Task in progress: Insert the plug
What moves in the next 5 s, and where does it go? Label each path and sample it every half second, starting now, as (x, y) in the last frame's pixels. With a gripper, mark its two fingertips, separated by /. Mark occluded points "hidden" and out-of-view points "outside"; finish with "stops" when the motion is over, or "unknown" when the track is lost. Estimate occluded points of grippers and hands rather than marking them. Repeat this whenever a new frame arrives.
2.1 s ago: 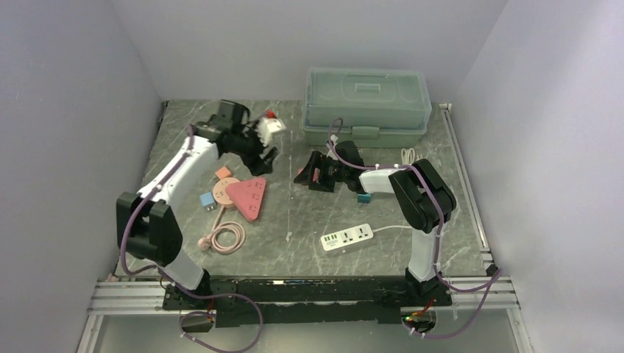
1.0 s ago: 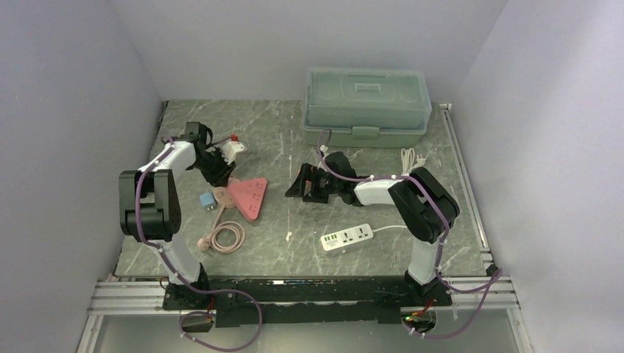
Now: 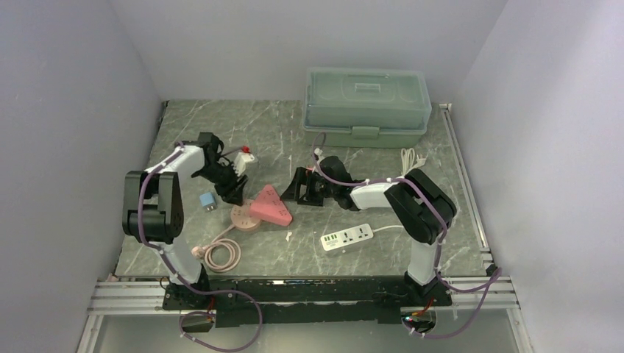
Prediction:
robot's left gripper: (239, 196)/(243, 204) (250, 184)/(256, 194) (250, 203)/(254, 211) (244, 213)/(248, 220) (248, 202)/(257, 218) (252, 198)/(261, 213) (254, 206)/(259, 215) (250, 215)/(254, 222) (250, 215)/(254, 224) (248, 209)/(254, 221) (245, 208)/(251, 216)
robot's right gripper: (281, 199)/(297, 203) (273, 200)/(289, 203) (273, 200)/(288, 203) (272, 200)/(287, 204) (271, 201)/(285, 205) (272, 202)/(285, 206) (272, 202)/(285, 206) (273, 202)/(284, 207) (274, 204)/(284, 209) (272, 205)/(283, 210) (269, 207)/(281, 211)

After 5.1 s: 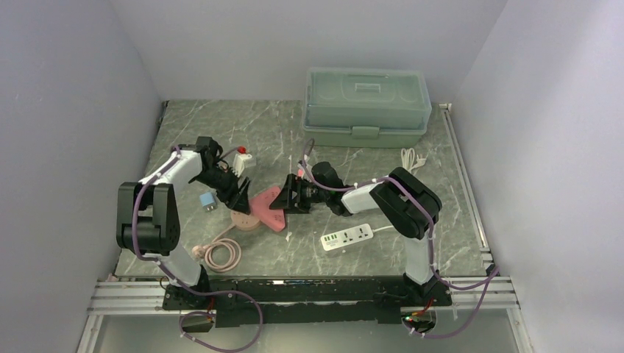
pink triangular power strip: (270, 209) (270, 209) (271, 210) (271, 213) (270, 216) (276, 202) (286, 178) (285, 182) (284, 187) (276, 199) (271, 207)
robot's left gripper: (243, 204)/(251, 212) (244, 202)/(253, 207) (252, 206)/(258, 209) (253, 206)/(258, 209) (262, 194)/(264, 197) (265, 181)/(268, 184) (271, 160)/(273, 161) (265, 161)/(268, 162) (253, 176)/(265, 184) (234, 188)/(246, 199) (231, 197)/(244, 209)
robot's right gripper: (270, 207)/(281, 211) (271, 208)/(282, 212) (270, 208)/(281, 212) (271, 207)/(283, 211) (278, 205)/(290, 210) (281, 203)/(290, 210) (290, 173)/(291, 182) (291, 168)/(291, 171) (291, 179)/(291, 182) (280, 200)/(281, 204) (276, 203)/(277, 206)

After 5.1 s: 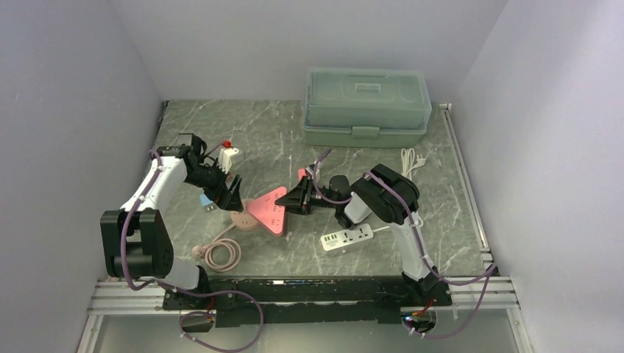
robot's left gripper: (230, 196)/(243, 209) (229, 197)/(242, 210) (229, 194)/(243, 209) (234, 194)/(247, 209) (241, 196)/(252, 211) (245, 190)/(255, 205) (250, 196)/(258, 210) (254, 198)/(260, 211) (260, 187)/(266, 199) (259, 187)/(264, 199) (229, 205)/(237, 215)

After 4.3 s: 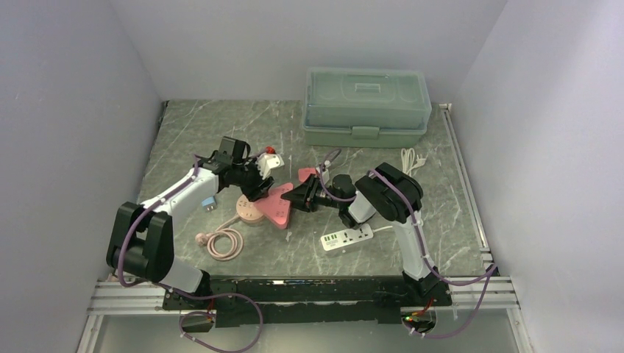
robot's left gripper: (261, 186)/(266, 199) (241, 197)/(249, 208) (228, 207)/(236, 218) (229, 202)/(236, 213) (230, 196)/(238, 207) (231, 198)/(239, 209) (232, 199)/(240, 211) (233, 202)/(241, 214) (239, 185)/(247, 199) (257, 191)/(259, 197) (258, 195)/(258, 197)

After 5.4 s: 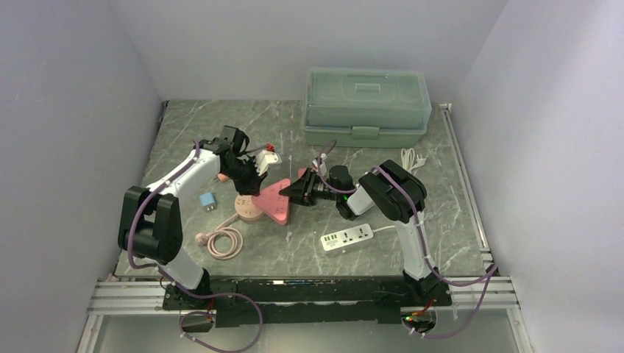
robot's left gripper: (259, 194)/(259, 196) (259, 197)/(260, 197) (259, 198)/(259, 198) (259, 198)/(259, 198) (252, 219)/(252, 219) (239, 194)/(243, 201) (236, 187)/(242, 195) (241, 170)/(247, 188) (246, 178)/(249, 190) (257, 167)/(259, 180) (267, 184)/(268, 195)
robot's right gripper: (281, 195)/(284, 198) (281, 194)/(284, 197) (281, 194)/(284, 196) (280, 192)/(284, 194) (277, 197)/(281, 197) (283, 196)/(286, 197) (286, 197)/(288, 199) (284, 190)/(287, 192) (287, 188)/(290, 187) (277, 196)/(280, 193) (274, 197)/(277, 194)

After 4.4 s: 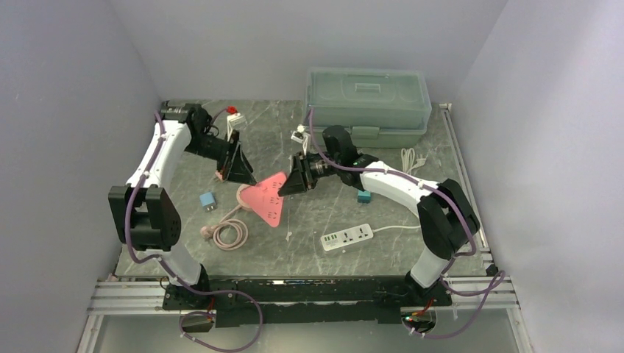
pink triangular power strip: (266, 199) (263, 204) (260, 208) (262, 201) (265, 190) (275, 194) (280, 194) (279, 190) stops
robot's left gripper: (254, 171)/(257, 182) (267, 184)/(267, 195) (270, 189)/(270, 191) (272, 173)/(272, 176) (272, 165)/(272, 166) (260, 166)/(268, 172) (219, 167)/(237, 171) (221, 168)/(239, 173) (223, 170)/(242, 176) (223, 181)/(241, 187) (222, 177)/(239, 185)
robot's right gripper: (279, 193)/(281, 191) (275, 197)/(278, 194) (271, 200)/(274, 197) (272, 197)/(278, 189) (267, 186)/(269, 183) (274, 194)/(275, 195) (280, 192)/(281, 196) (278, 185)/(279, 189) stops

